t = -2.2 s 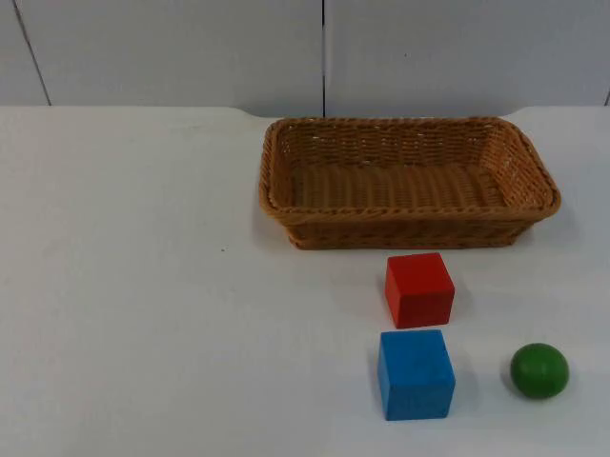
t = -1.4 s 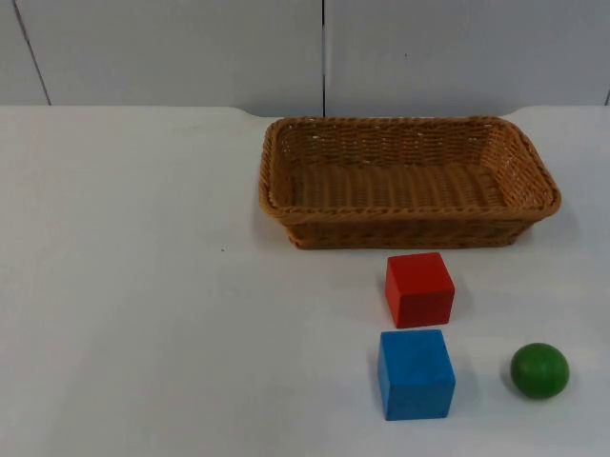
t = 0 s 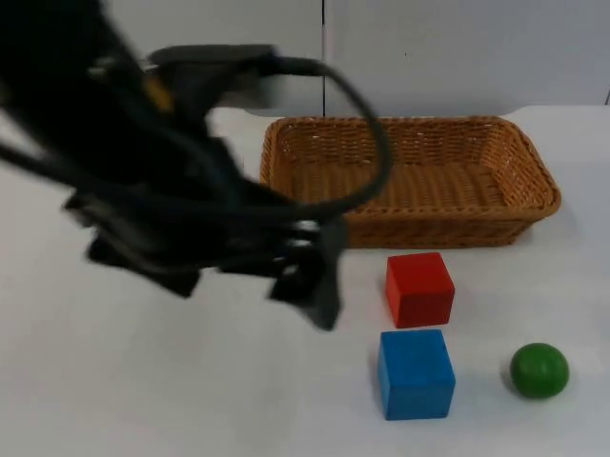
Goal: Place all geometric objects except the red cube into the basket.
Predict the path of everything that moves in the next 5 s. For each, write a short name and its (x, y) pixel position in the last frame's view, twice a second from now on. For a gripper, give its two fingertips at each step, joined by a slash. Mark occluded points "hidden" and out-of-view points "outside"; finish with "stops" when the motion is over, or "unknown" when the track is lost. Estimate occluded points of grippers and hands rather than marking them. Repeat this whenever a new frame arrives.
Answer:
blue cube: (417, 374) (417, 374) (417, 374) (417, 374) (425, 358) (436, 338) (394, 262) (337, 171) (345, 155) (353, 192) (360, 193)
left gripper: (187, 296)/(328, 329) (269, 302)/(411, 325) (340, 320)/(481, 330) (354, 365)/(490, 375) (373, 356)/(488, 368) (394, 333)/(482, 349) (356, 253)/(431, 275) (302, 158)/(367, 187) (319, 144)/(369, 169) (324, 181)/(380, 205) (313, 153)/(403, 182)

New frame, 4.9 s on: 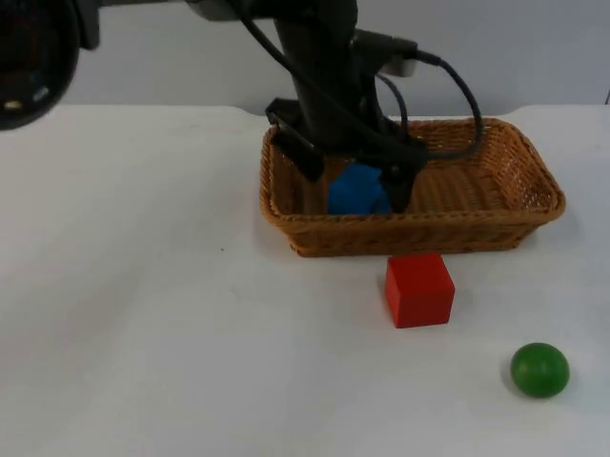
left gripper: (314, 181)/(399, 212) (308, 56)/(414, 78) (266, 40)/(388, 59) (145, 169)/(267, 201) (0, 238)/(110, 268) outside outside outside outside outside outside
right gripper: outside outside outside outside outside outside outside outside (563, 388)/(606, 360) (482, 387)/(596, 354) (515, 386)/(575, 362)

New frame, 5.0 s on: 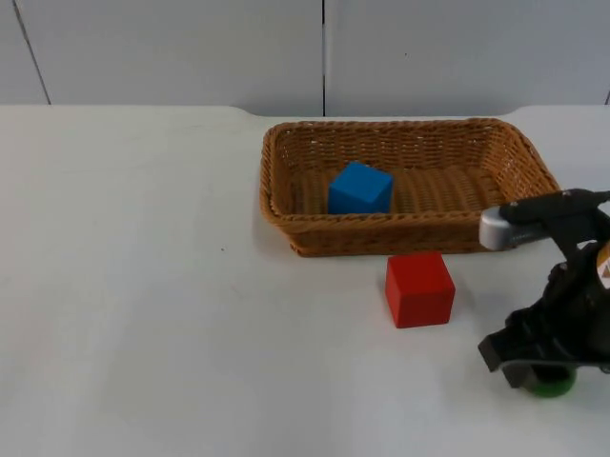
green ball: (547, 370) hidden hidden (499, 161) (466, 187) (465, 208) (476, 209) stops
right gripper: (515, 386)/(575, 362) (562, 277)/(597, 256) (549, 192)/(583, 173) (469, 173)/(522, 156) (444, 172)/(501, 154) (450, 127)/(528, 105) outside outside outside outside outside

